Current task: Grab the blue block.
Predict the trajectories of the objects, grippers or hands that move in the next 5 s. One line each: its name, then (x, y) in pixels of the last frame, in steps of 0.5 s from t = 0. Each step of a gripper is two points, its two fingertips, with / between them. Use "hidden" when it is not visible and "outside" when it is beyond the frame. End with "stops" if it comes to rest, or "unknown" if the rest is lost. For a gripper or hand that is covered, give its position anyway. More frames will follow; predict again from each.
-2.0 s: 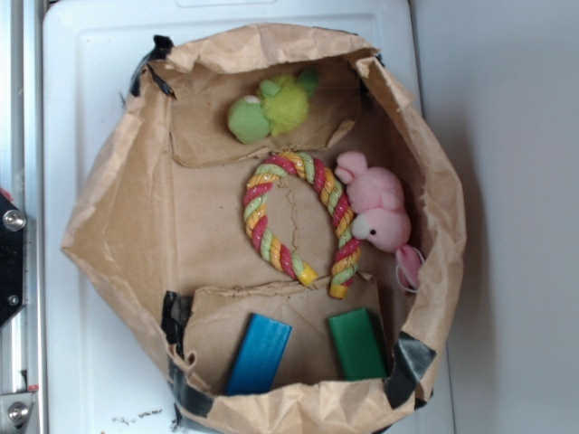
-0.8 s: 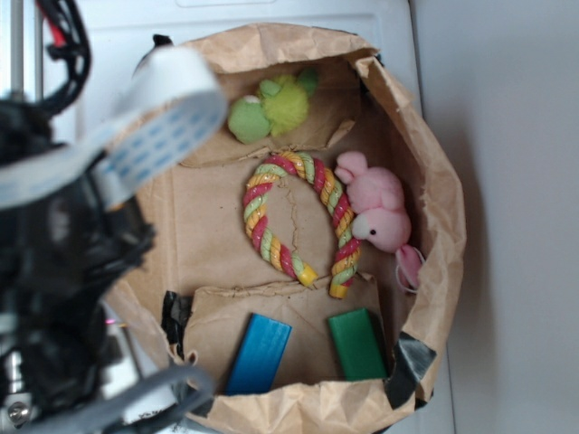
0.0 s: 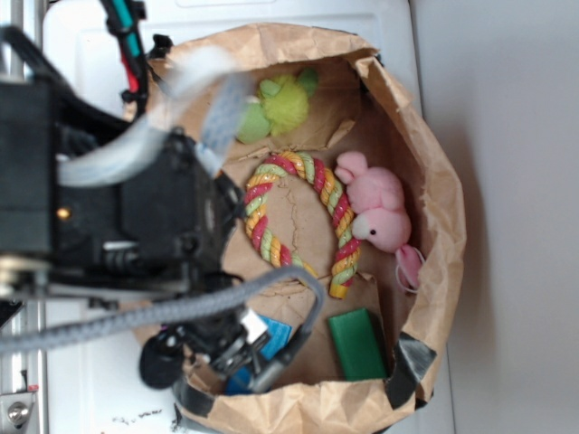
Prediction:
black robot gripper: (242, 321)/(190, 212) (258, 311)/(204, 209) (261, 309)/(206, 208) (286, 287)/(232, 194) (257, 318)/(185, 242) (257, 347)/(172, 280) (285, 360)/(201, 298) (300, 360)/(228, 302) (297, 357)/(228, 301) (285, 349)/(219, 300) (284, 345)/(225, 307)

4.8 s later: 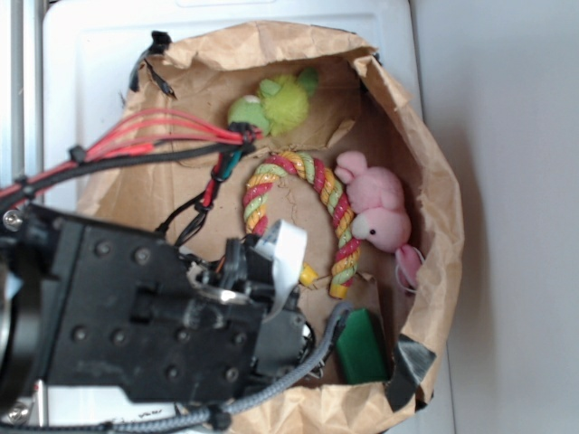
black robot gripper: (285, 345)/(224, 306) (283, 345)/(226, 309) (266, 347)/(199, 305) (234, 358)/(148, 318) (226, 364)/(136, 327) (229, 368)/(139, 331) (266, 375)/(183, 340) (324, 372)/(247, 339) (355, 363)/(276, 330) (342, 357)/(262, 323) (321, 346)/(240, 311)

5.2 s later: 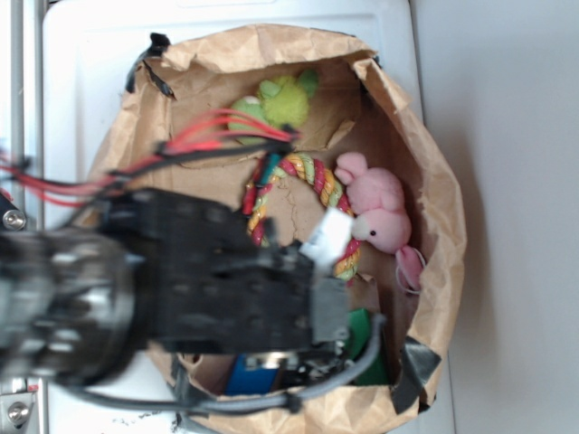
black robot gripper: (312, 342)/(231, 306) (299, 336)/(215, 301) (291, 333)/(206, 298) (285, 361)/(199, 324) (287, 372)/(202, 334) (291, 376)/(209, 338) (294, 380)/(215, 342) (291, 378)/(222, 344) (286, 375)/(229, 348) (282, 373)/(234, 351) (284, 376)/(228, 351)

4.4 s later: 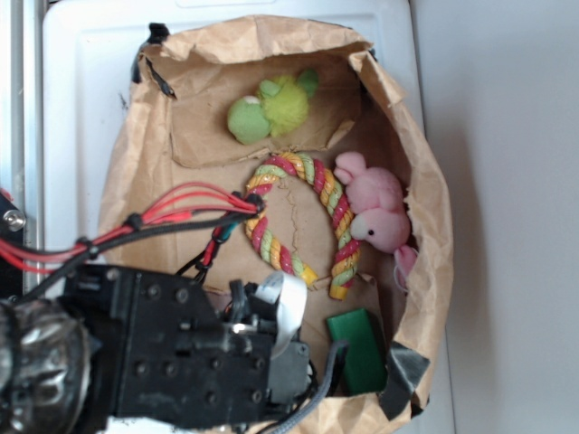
black robot gripper: (282, 373)/(235, 351) (283, 376)/(230, 351) (285, 379)/(224, 351) (283, 380)/(218, 349) (281, 381)/(213, 347) (279, 381)/(209, 346) (279, 381)/(215, 348) (279, 380)/(221, 350) (277, 377)/(228, 352) (277, 376)/(231, 353) (277, 375)/(235, 354)

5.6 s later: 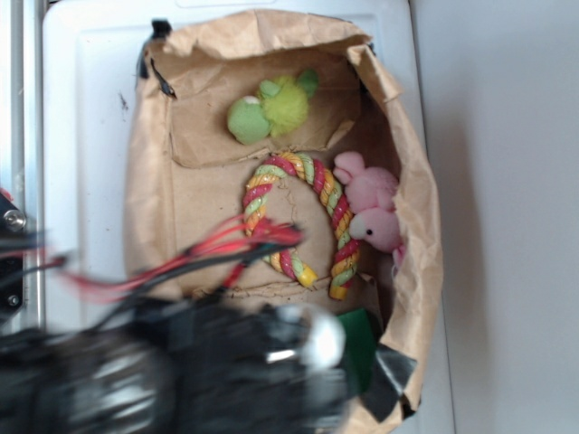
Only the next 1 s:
blue block: hidden (337, 279) (283, 268)
black robot gripper: (299, 373)/(257, 353) (362, 281)/(319, 262) (309, 273)/(266, 249)

